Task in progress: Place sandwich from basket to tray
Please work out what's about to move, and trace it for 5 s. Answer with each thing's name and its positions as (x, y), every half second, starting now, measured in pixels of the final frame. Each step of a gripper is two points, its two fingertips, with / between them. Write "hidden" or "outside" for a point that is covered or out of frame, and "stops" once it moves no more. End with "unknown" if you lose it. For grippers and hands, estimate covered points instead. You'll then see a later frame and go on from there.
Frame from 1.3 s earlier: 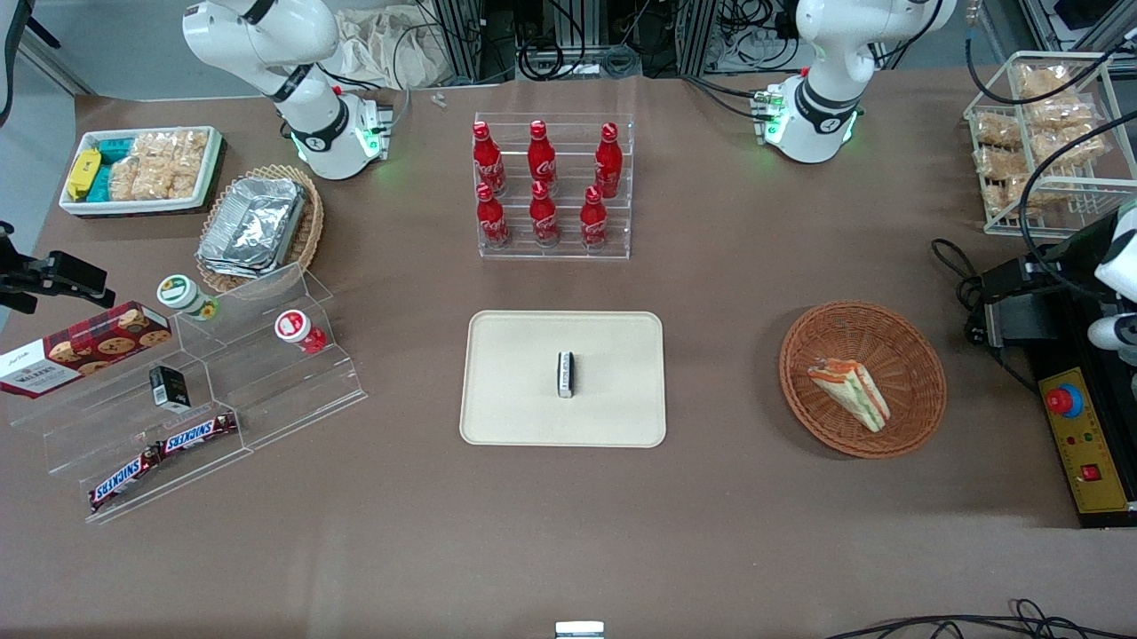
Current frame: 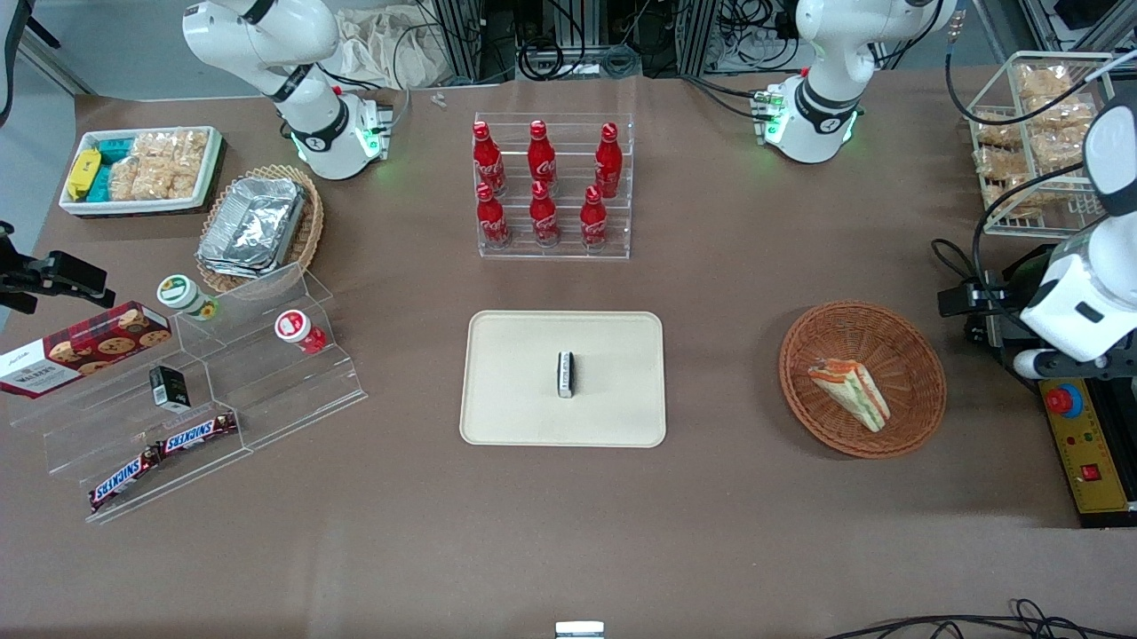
wrapped triangular sandwich: (851, 390) (851, 390) (851, 390) (851, 390) (851, 390) (859, 384) (887, 368) (917, 351) hidden hidden hidden
gripper: (943, 321)/(1013, 317) (911, 363)/(970, 349) (883, 399)/(925, 368) (860, 413)/(892, 379) (843, 409)/(872, 377) (854, 402)/(866, 388) (892, 372)/(904, 360) (877, 353)/(886, 348) (724, 361)/(734, 359) (650, 376)/(659, 376) (634, 375)/(643, 375)

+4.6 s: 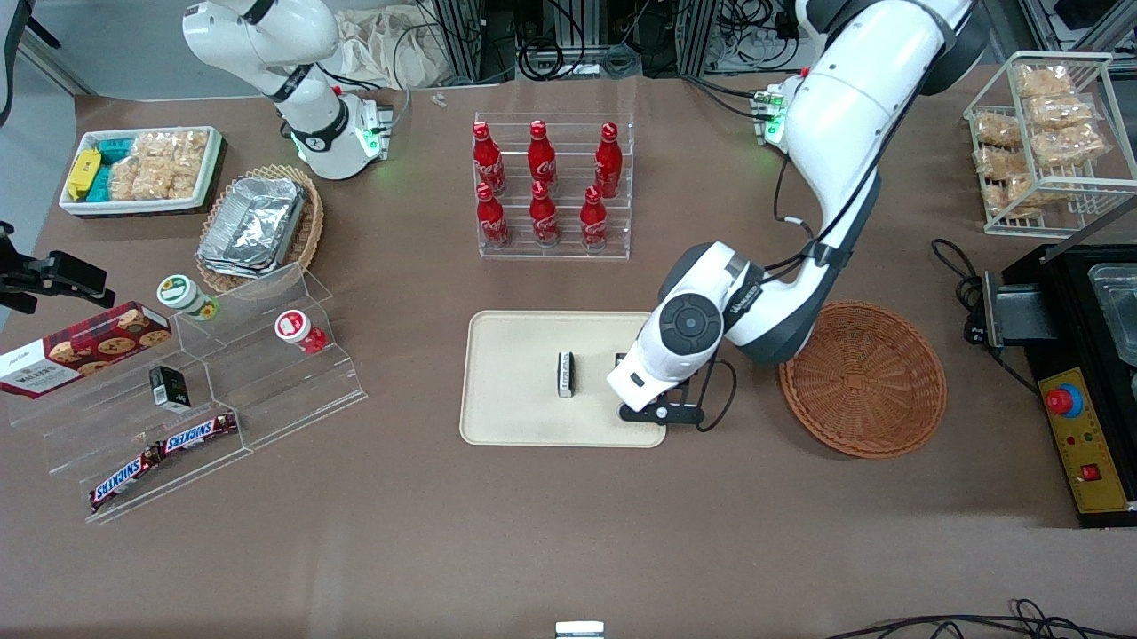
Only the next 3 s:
gripper: (644, 379)/(652, 379) (631, 374)/(643, 375) (627, 368)/(671, 370) (701, 369)/(759, 370) (833, 358)/(903, 361) (900, 333)/(976, 330) (956, 312)/(1037, 309)

